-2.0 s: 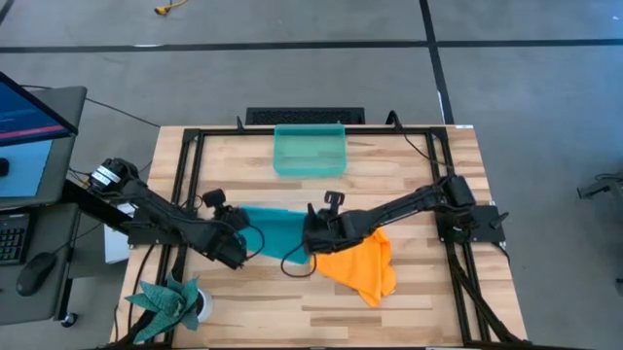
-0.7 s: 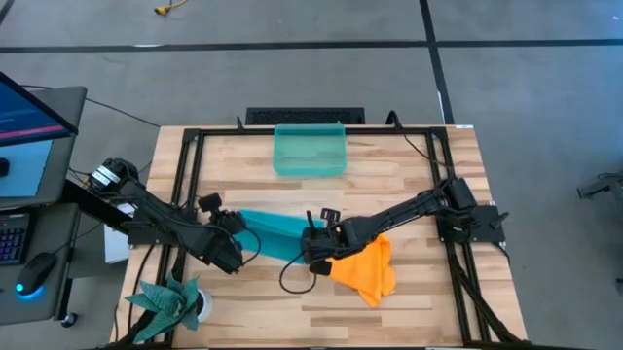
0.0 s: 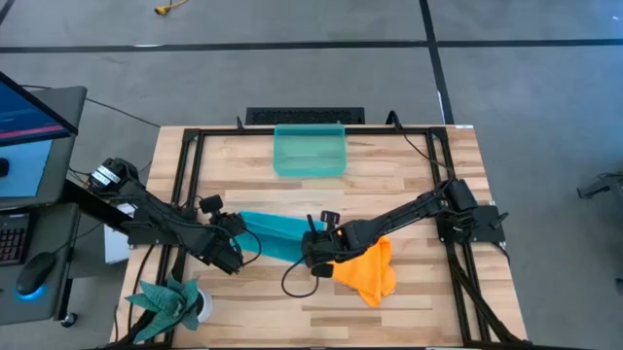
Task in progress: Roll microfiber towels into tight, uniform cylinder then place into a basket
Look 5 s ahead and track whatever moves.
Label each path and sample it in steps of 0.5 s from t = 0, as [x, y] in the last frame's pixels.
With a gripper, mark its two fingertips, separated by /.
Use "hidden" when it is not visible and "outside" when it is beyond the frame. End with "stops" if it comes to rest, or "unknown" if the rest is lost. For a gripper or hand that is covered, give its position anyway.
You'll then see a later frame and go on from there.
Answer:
robot's left gripper: [231, 217]/[232, 217] [230, 217]/[232, 223] [245, 218]/[248, 224] [245, 214]/[248, 219] [246, 223]/[249, 227] [245, 230]/[248, 234] [241, 245]/[242, 247] [236, 256]/[236, 257] [239, 258]/[240, 260] [234, 238]/[235, 238] [237, 223]/[237, 223]
robot's right gripper: [314, 243]/[315, 243] [312, 248]/[312, 248] [313, 254]/[313, 250] [321, 251]/[321, 241] [332, 242]/[332, 233] [334, 244]/[334, 236] [335, 244]/[335, 236] [330, 242]/[332, 234] [327, 244]/[328, 236] [348, 236]/[349, 229] [358, 217]/[361, 211]

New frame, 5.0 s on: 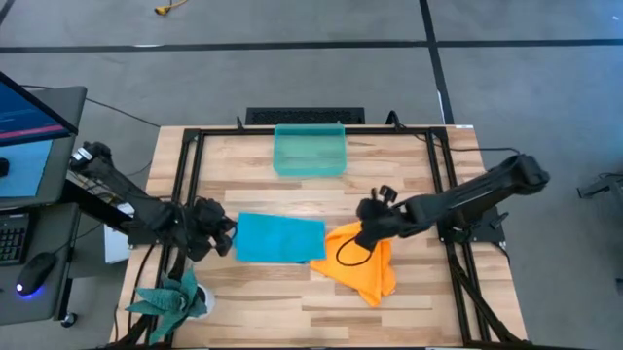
teal microfiber towel: [279, 238] [279, 238] [279, 238] [279, 238] [279, 238] [279, 238] [279, 238] [279, 237] [272, 231] [268, 229] [268, 227]
robot's left gripper: [237, 223]/[237, 223] [241, 211]/[243, 213] [238, 216]/[243, 220] [236, 220]/[241, 224] [238, 221]/[243, 224] [243, 223]/[247, 227] [246, 221]/[246, 221] [250, 216]/[250, 216] [235, 207]/[235, 207] [235, 204]/[235, 204] [234, 200]/[235, 201]
robot's right gripper: [358, 217]/[361, 211] [348, 224]/[351, 217] [341, 227]/[344, 221] [342, 227]/[345, 221] [342, 227]/[345, 221] [342, 228]/[345, 221] [334, 228]/[337, 223] [335, 229]/[338, 223] [335, 229]/[339, 223] [327, 226]/[333, 217] [318, 229]/[323, 220]

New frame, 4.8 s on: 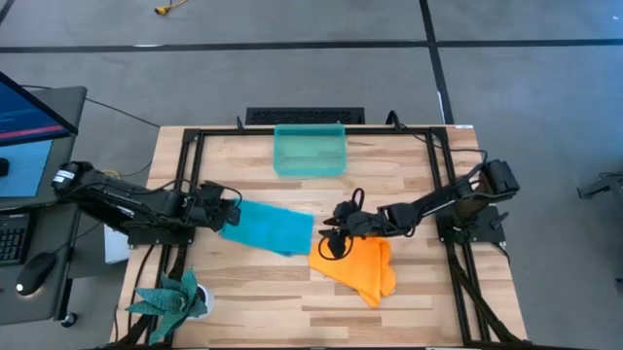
robot's right gripper: [318, 232]/[323, 222] [316, 224]/[322, 218] [307, 230]/[313, 224] [305, 225]/[311, 221] [303, 222]/[308, 218] [306, 220]/[308, 219] [306, 223]/[306, 223] stops

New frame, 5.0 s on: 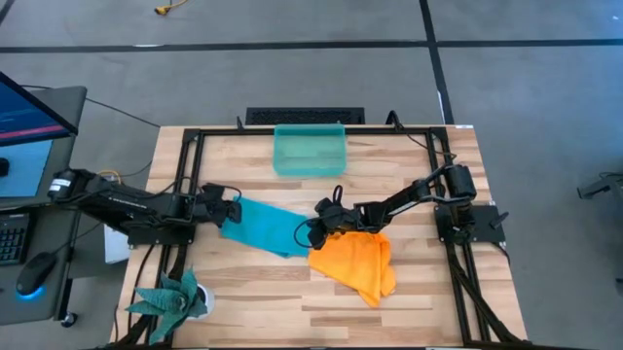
teal microfiber towel: [268, 228] [268, 228] [277, 225] [287, 221] [288, 212] [288, 210] [287, 213] [285, 220] [283, 232] [278, 224] [277, 221]
robot's left gripper: [235, 202]/[240, 204] [240, 201]/[240, 201] [246, 202]/[246, 202] [252, 204]/[252, 204] [250, 207]/[250, 207] [246, 198]/[246, 198] [245, 214]/[245, 214] [240, 204]/[240, 204] [246, 217]/[246, 217] [237, 210]/[237, 210] [238, 206]/[238, 206]
robot's right gripper: [307, 225]/[307, 225] [307, 225]/[307, 225] [308, 224]/[308, 224] [327, 219]/[327, 218] [334, 209]/[334, 208] [330, 208]/[330, 208] [329, 221]/[329, 220] [328, 207]/[328, 207] [318, 227]/[318, 226] [320, 214]/[320, 214] [319, 208]/[320, 208]

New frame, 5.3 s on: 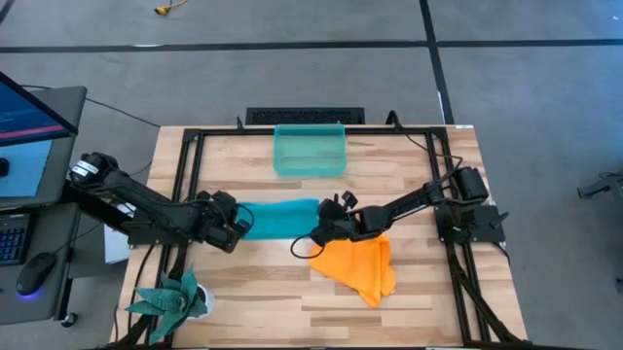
teal microfiber towel: [276, 220] [274, 216] [273, 214] [273, 214] [273, 214] [264, 221] [248, 232] [242, 236] [241, 236] [250, 235] [265, 232]
robot's left gripper: [238, 206]/[238, 206] [234, 197]/[240, 203] [240, 190]/[247, 196] [275, 196]/[281, 202] [298, 204]/[302, 211] [296, 216]/[299, 224] [275, 244]/[277, 253] [266, 239]/[268, 245] [236, 219]/[241, 222] [240, 216]/[245, 220] [291, 219]/[293, 225]
robot's right gripper: [317, 212]/[321, 207] [316, 212]/[322, 204] [324, 212]/[329, 203] [347, 216]/[352, 207] [353, 208]/[357, 200] [359, 203]/[363, 195] stops

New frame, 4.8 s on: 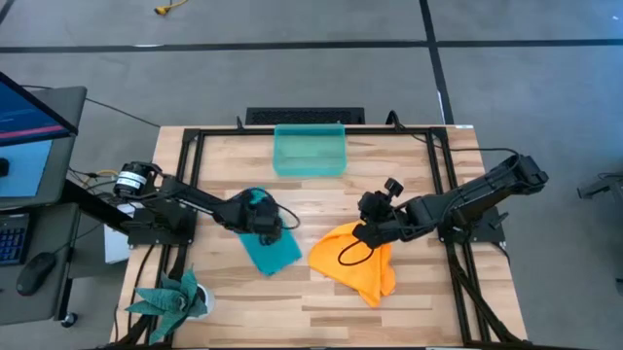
teal microfiber towel: [263, 232] [269, 232] [269, 232] [269, 232] [269, 232] [269, 232] [269, 232] [277, 235] [290, 239] stops
orange microfiber towel: [357, 262] [357, 262] [357, 262] [357, 260] [366, 249] [381, 201] stops
robot's left gripper: [269, 213]/[273, 218] [287, 217]/[288, 223] [282, 221]/[284, 227] [284, 223]/[287, 229] [284, 223]/[287, 229] [284, 225]/[287, 231] [274, 227]/[277, 233] [287, 239]/[289, 245] [305, 254]/[304, 261] [295, 242]/[295, 248] [271, 272]/[271, 279]
robot's right gripper: [358, 204]/[363, 197] [358, 210]/[363, 202] [357, 247]/[360, 239] [361, 248]/[364, 242] [376, 231]/[381, 226] [395, 184]/[401, 180] [351, 209]/[355, 202] [343, 216]/[346, 208] [345, 214]/[347, 206] [344, 216]/[347, 209] [330, 245]/[330, 235]

